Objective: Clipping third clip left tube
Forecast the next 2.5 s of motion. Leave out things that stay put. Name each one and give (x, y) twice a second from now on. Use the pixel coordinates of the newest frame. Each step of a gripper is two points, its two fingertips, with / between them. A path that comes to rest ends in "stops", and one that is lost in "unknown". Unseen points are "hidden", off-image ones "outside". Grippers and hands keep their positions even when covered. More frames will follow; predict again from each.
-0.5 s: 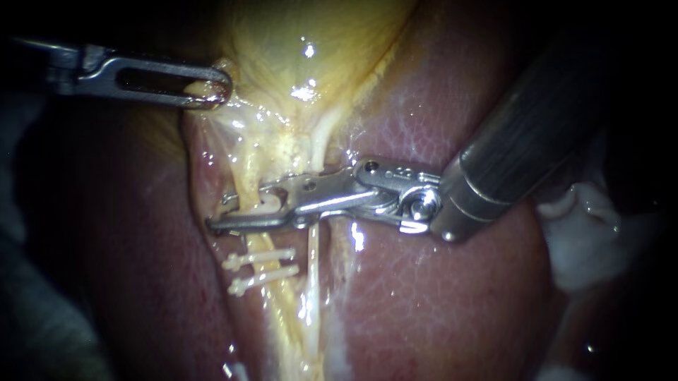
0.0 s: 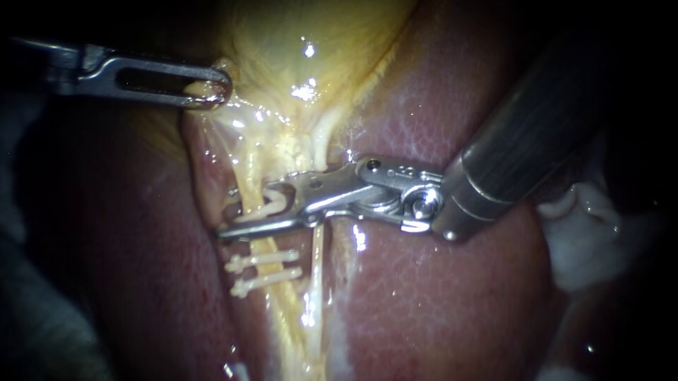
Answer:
right gripper: (217, 233)/(230, 194) (221, 251)/(220, 202) (222, 261)/(212, 206) (225, 250)/(210, 197) (222, 232)/(213, 189) (219, 217)/(214, 189)

